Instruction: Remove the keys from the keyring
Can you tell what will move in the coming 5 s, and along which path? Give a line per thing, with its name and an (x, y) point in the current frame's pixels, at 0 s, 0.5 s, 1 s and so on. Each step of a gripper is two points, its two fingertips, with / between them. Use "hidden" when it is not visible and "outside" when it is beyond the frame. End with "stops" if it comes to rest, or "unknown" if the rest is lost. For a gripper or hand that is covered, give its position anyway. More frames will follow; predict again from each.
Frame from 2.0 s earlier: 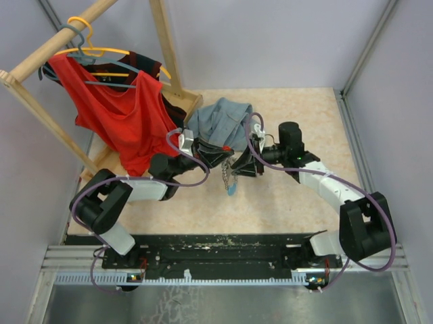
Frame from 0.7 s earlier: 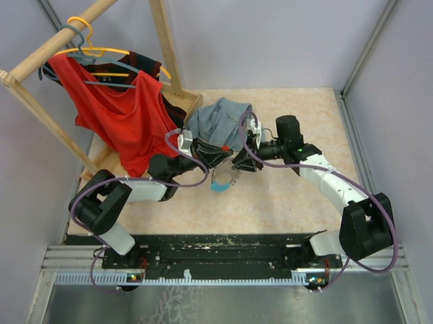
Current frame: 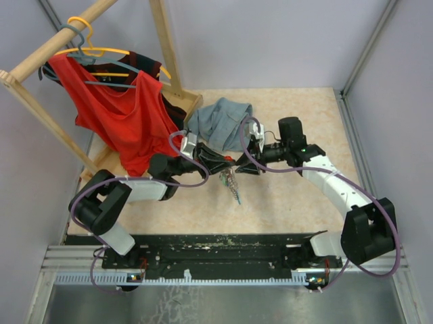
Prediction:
metal keyring holder with blue handle: (231, 184) (232, 189) (232, 192) (230, 193) (230, 193) (231, 190) (233, 189) (230, 188) (223, 186) (219, 185) (223, 185)
key with red tag: (229, 159) (230, 163) (231, 166) (231, 167) (231, 167) (228, 167) (226, 167) (225, 165) stops
key with green tag: (223, 179) (224, 183) (225, 186) hidden hidden hidden hidden hidden hidden hidden (242, 194)
robot's left gripper: (235, 162)/(235, 162) (237, 167)/(237, 167) (237, 170)/(237, 170) (237, 171)/(237, 171) (237, 171)/(237, 171) (233, 169)/(233, 169) (231, 171)/(231, 171) (231, 167)/(231, 167) stops
robot's right gripper: (235, 170)/(235, 164) (235, 173)/(234, 166) (234, 177)/(233, 171) (234, 178)/(233, 175) (233, 177)/(233, 177) (235, 175)/(235, 174) (237, 174)/(237, 174) (235, 174)/(235, 173) (234, 173)/(234, 171) (232, 178)/(231, 173) (231, 176)/(231, 172)

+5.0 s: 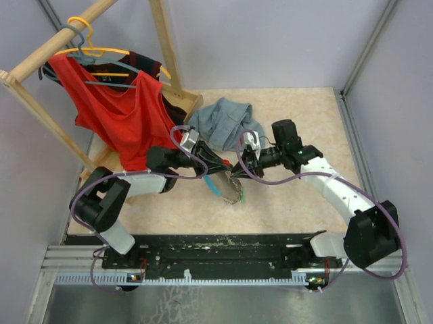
metal keyring holder with blue handle: (224, 185) (222, 182) (223, 181) (227, 179) (226, 176) (226, 176) (226, 177) (227, 178) (226, 182) (225, 188) (224, 191)
key with red tag: (226, 163) (227, 159) (226, 157) (226, 155) (225, 155) (225, 155) (225, 155) (225, 156) (222, 160) (218, 166) (218, 168)
key with green tag: (242, 194) (239, 191) (236, 192) (241, 188) (241, 180) (241, 179) (242, 179) (242, 179) (243, 181) hidden hidden
robot's left gripper: (232, 167)/(232, 167) (233, 163)/(233, 163) (233, 160)/(233, 160) (233, 159)/(233, 159) (233, 158)/(233, 158) (235, 159)/(235, 159) (233, 157)/(233, 157) (233, 158)/(233, 158) (229, 161)/(229, 161) (224, 170)/(224, 170) (225, 170)/(225, 170)
robot's right gripper: (231, 176)/(230, 172) (230, 175)/(229, 170) (229, 171)/(229, 166) (229, 168)/(229, 163) (229, 166)/(230, 163) (229, 167)/(230, 164) (229, 167)/(230, 164) (229, 166)/(229, 165) (230, 171)/(230, 171) stops

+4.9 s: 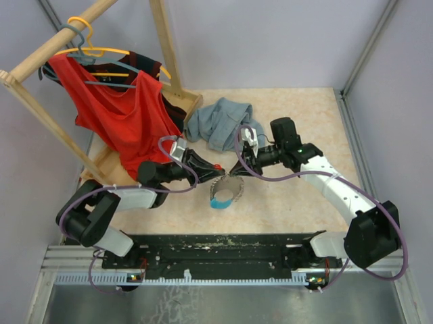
metal keyring holder with blue handle: (226, 190) (219, 193) (217, 191) (220, 190) (221, 192) (223, 195) (223, 196) (218, 195) stops
robot's right gripper: (230, 173)/(230, 172) (229, 176)/(228, 173) (226, 181)/(224, 175) (225, 182)/(224, 176) (225, 181)/(224, 178) (227, 180)/(227, 180) (228, 181)/(228, 181) (225, 180)/(224, 178) (224, 182)/(223, 176) (224, 184)/(223, 178) (225, 185)/(224, 180)

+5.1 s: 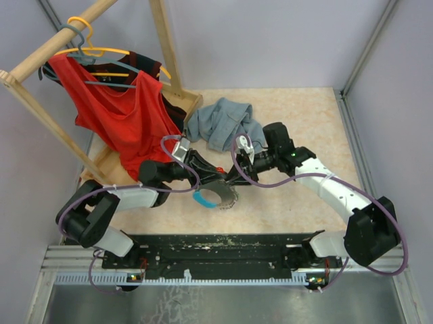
metal keyring holder with blue handle: (216, 194) (217, 194) (221, 198) (221, 199) (220, 200) (219, 199) (212, 201) (217, 204) stops
key with red tag: (220, 170) (221, 170) (223, 171) (220, 173) (214, 176) (211, 177) (212, 174) (215, 176) (216, 177) (215, 178) (213, 179)
robot's left gripper: (227, 175)/(227, 175) (227, 175)/(227, 175) (229, 176)/(229, 176) (228, 177)/(228, 177) (220, 179)/(220, 179) (218, 181)/(218, 181) (219, 175)/(219, 175) (222, 180)/(222, 180) (223, 181)/(223, 181) (223, 182)/(223, 182) (218, 182)/(218, 182)

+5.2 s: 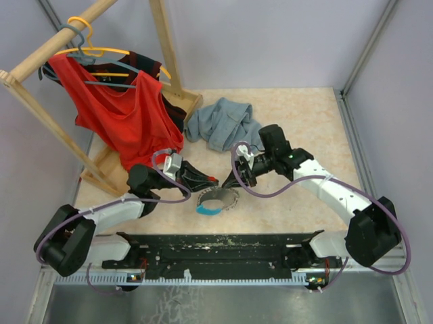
metal keyring holder with blue handle: (216, 200) (218, 202) (219, 204) (219, 204) (220, 203) (220, 201) (219, 200) (218, 199) (218, 190) (220, 192) (222, 198)
key with red tag: (212, 180) (216, 179) (220, 178) (221, 178) (222, 178) (222, 178) (222, 178) (222, 175) (221, 168) (222, 168) (224, 172)
robot's left gripper: (218, 182)/(218, 182) (220, 179)/(220, 179) (225, 181)/(225, 181) (231, 181)/(231, 181) (231, 180)/(231, 180) (228, 180)/(228, 180) (228, 180)/(228, 180) (228, 179)/(228, 179) (226, 169)/(226, 169) (228, 167)/(228, 167) (229, 174)/(229, 174)
robot's right gripper: (222, 187)/(222, 187) (219, 185)/(219, 185) (220, 189)/(219, 185) (221, 188)/(220, 184) (222, 189)/(221, 185) (224, 189)/(224, 186) (225, 188)/(224, 186) (225, 188)/(224, 184) (230, 179)/(229, 169) (229, 175)/(228, 166) (226, 179)/(225, 173)

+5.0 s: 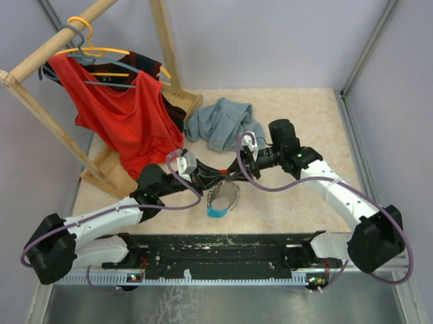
metal keyring holder with blue handle: (223, 198) (223, 202) (224, 206) (223, 209) (220, 209) (219, 207) (220, 208) (220, 207) (220, 204) (219, 199) (218, 204)
key with red tag: (224, 172) (223, 176) (222, 179) (221, 183) (220, 185) (220, 185) (221, 184) (217, 184) (214, 183) stops
robot's left gripper: (229, 174)/(229, 174) (228, 175)/(228, 175) (227, 179)/(227, 179) (227, 186)/(227, 186) (227, 188)/(227, 188) (226, 188)/(226, 188) (227, 188)/(227, 188) (226, 186)/(226, 186) (220, 187)/(220, 187) (218, 184)/(218, 184) (219, 182)/(219, 182)
robot's right gripper: (226, 179)/(225, 173) (226, 185)/(225, 181) (227, 188)/(225, 183) (227, 189)/(225, 182) (226, 192)/(224, 186) (225, 194)/(223, 188) (223, 192)/(222, 190) (223, 193)/(223, 193) (227, 191)/(226, 190) (225, 188)/(225, 188) (222, 189)/(222, 189)

